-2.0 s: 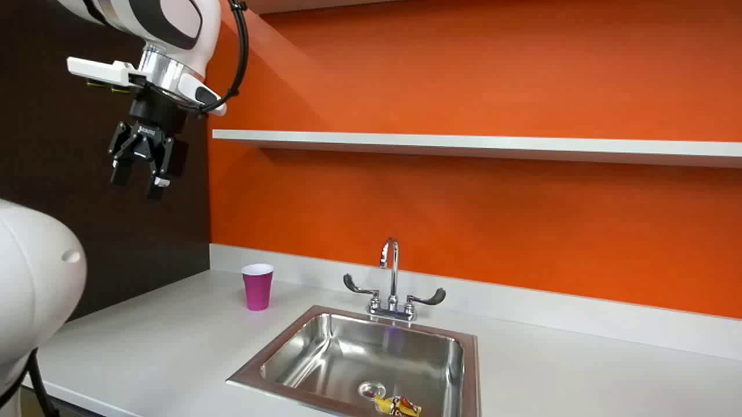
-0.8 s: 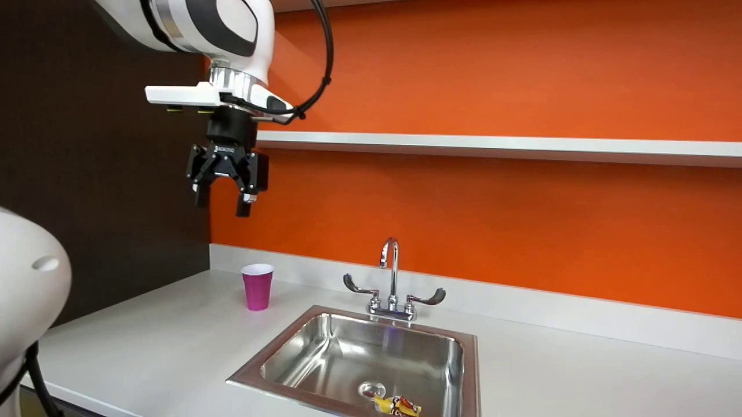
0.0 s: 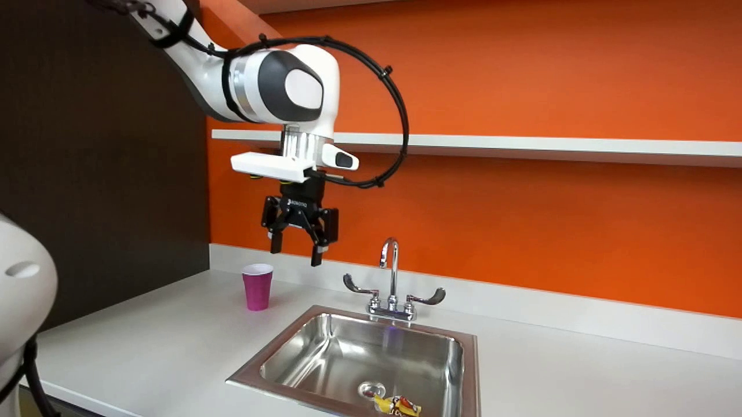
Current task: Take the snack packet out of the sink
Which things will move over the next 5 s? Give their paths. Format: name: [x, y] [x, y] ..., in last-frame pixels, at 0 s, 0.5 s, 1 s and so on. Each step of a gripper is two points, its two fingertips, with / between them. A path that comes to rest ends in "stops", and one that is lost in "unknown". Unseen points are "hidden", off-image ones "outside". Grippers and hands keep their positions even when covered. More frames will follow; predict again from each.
gripper: [316, 264]/[277, 253] [351, 304]/[312, 291] [375, 335]/[336, 320] [390, 359]/[352, 343] [397, 378]/[359, 362] [398, 392]/[360, 374] [398, 392]/[360, 374] [404, 397]/[366, 380] [414, 407]/[376, 391] [422, 413]/[383, 399] outside/[387, 404]

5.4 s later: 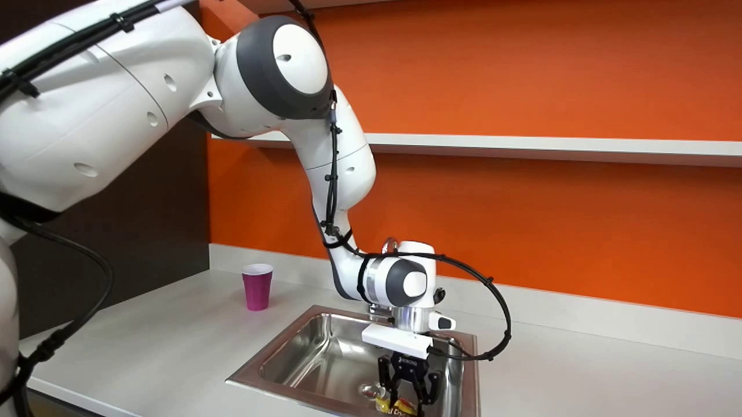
yellow and brown snack packet: [395, 415] [399, 414] [401, 409] [388, 379] [362, 359] [329, 349] [296, 339] [268, 332] [256, 334] [246, 336] [247, 335]
gripper: outside/[393, 412] outside [410, 410]/[409, 410] [396, 373]/[395, 373] [371, 355]/[370, 355] [341, 344]/[341, 344] [303, 329]/[302, 329] [272, 325]/[271, 325] [253, 329]/[252, 329] [261, 325]/[247, 328] [272, 317]/[237, 324]

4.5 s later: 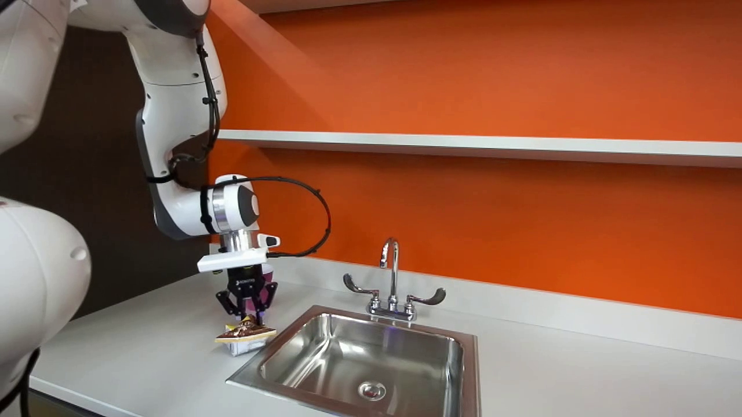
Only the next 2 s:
gripper: [260, 326]/[247, 328] [272, 318]/[238, 324] [275, 312]/[238, 318] [274, 303]/[238, 304] [282, 305]/[248, 300]

